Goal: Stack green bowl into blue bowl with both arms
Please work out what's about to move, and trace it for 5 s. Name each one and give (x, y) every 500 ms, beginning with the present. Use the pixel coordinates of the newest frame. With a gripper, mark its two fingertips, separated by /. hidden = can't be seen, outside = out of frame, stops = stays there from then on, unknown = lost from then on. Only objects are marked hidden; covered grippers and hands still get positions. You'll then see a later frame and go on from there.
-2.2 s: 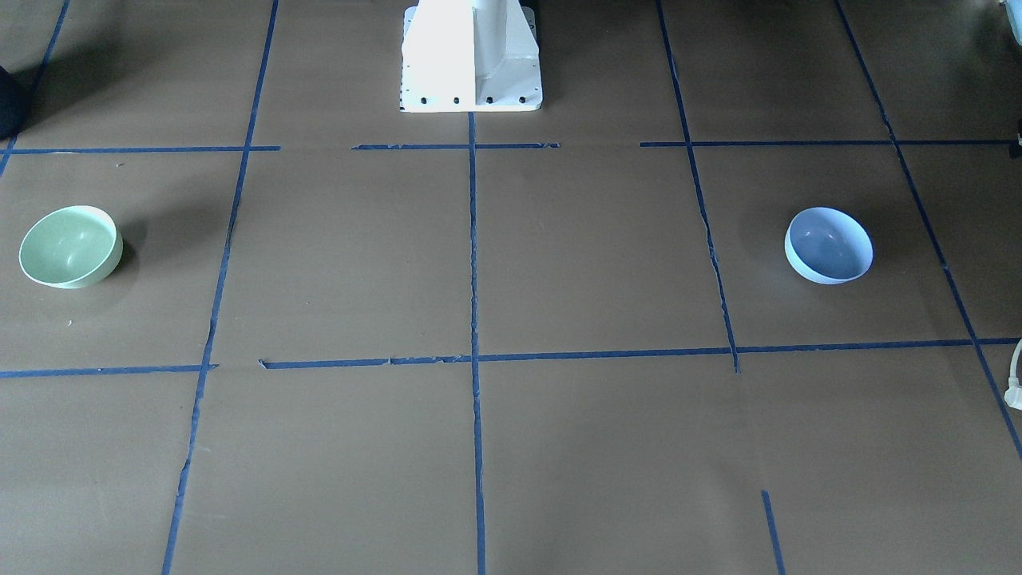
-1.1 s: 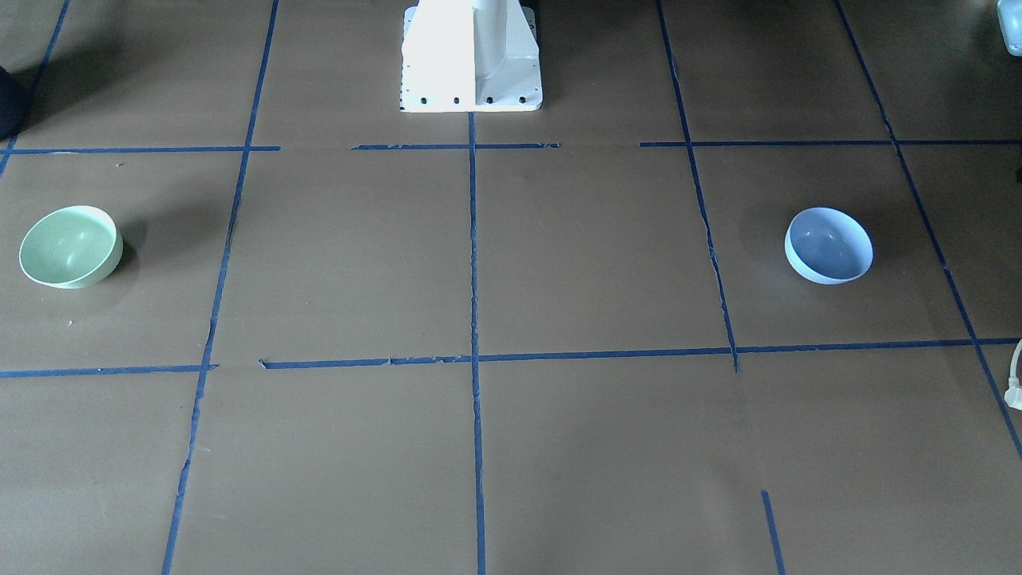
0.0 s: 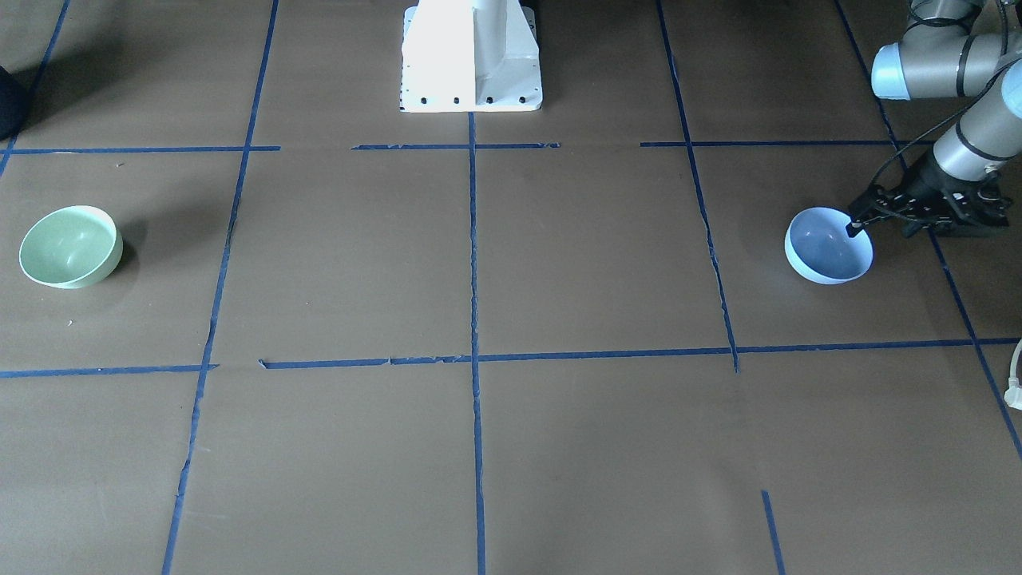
blue bowl: (829, 246) (829, 246) (784, 248) (690, 253) (553, 260) (488, 264) (485, 264) stops
robot's left gripper: (890, 241)/(840, 240) (856, 248)/(831, 248) (824, 245)/(821, 245) (702, 250)/(699, 251) (545, 255)/(543, 256) (511, 267)/(508, 267) (518, 262)/(495, 266) (615, 272)/(561, 278) (859, 283)/(796, 274) outside/(1000, 211) outside

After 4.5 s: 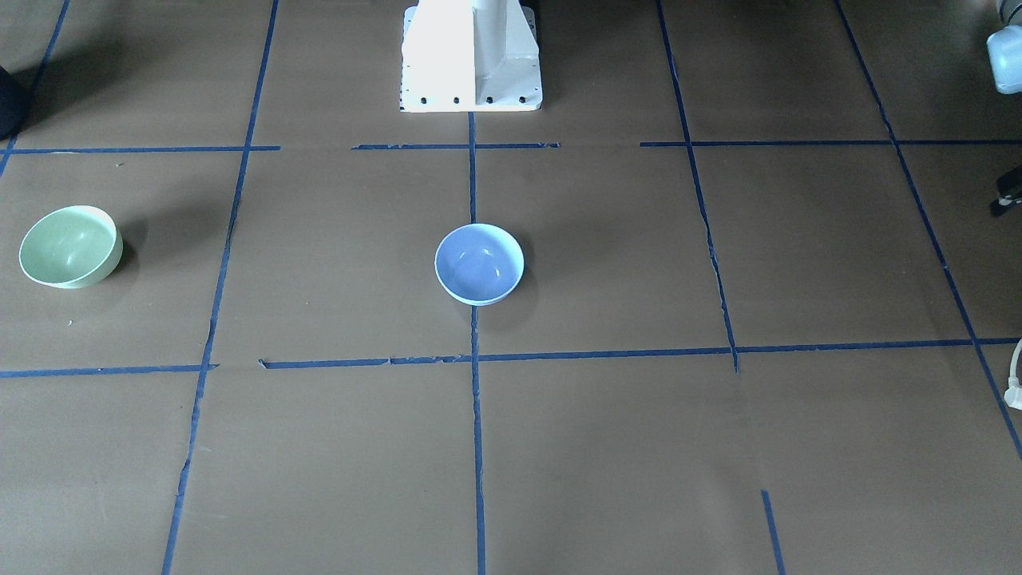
green bowl: (70, 248) (70, 248) (70, 248) (72, 248) (74, 248) (131, 246) (260, 241) (424, 232) (468, 237) (474, 246) (479, 253)
robot's left gripper: outside/(988, 219) outside stops
robot's right gripper: outside outside (2, 242)/outside (63, 245)/(11, 251) (58, 249)/(42, 251) (81, 243)/(78, 244) (252, 237)/(249, 237) (412, 218)/(410, 218) (444, 228)/(442, 227) (448, 238)/(446, 237) (451, 241)/(437, 236)

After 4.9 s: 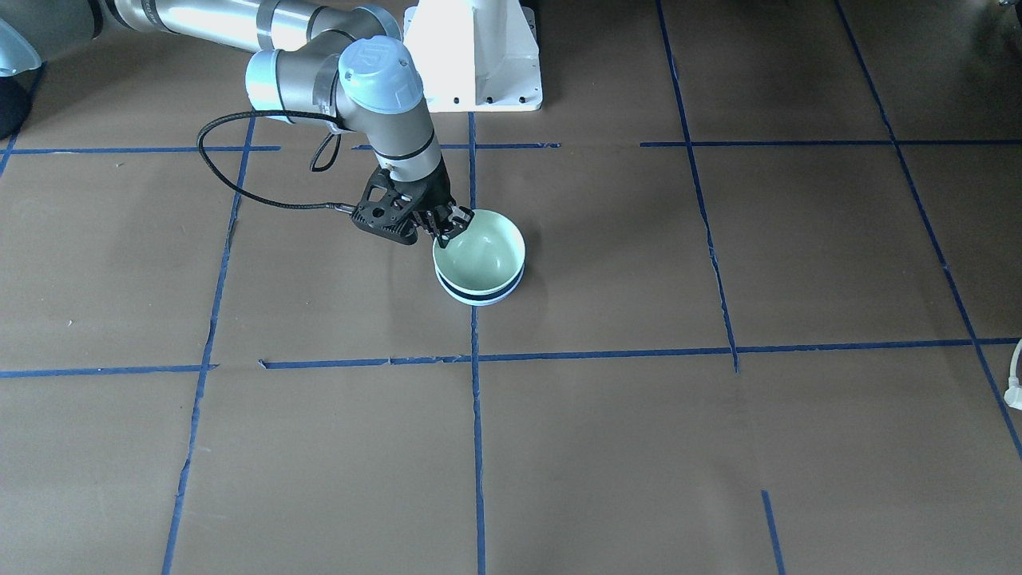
robot's right gripper: (447, 239)/(442, 238) (457, 247)/(419, 236) (356, 285)/(296, 274) (80, 310)/(6, 316) outside outside outside outside stops

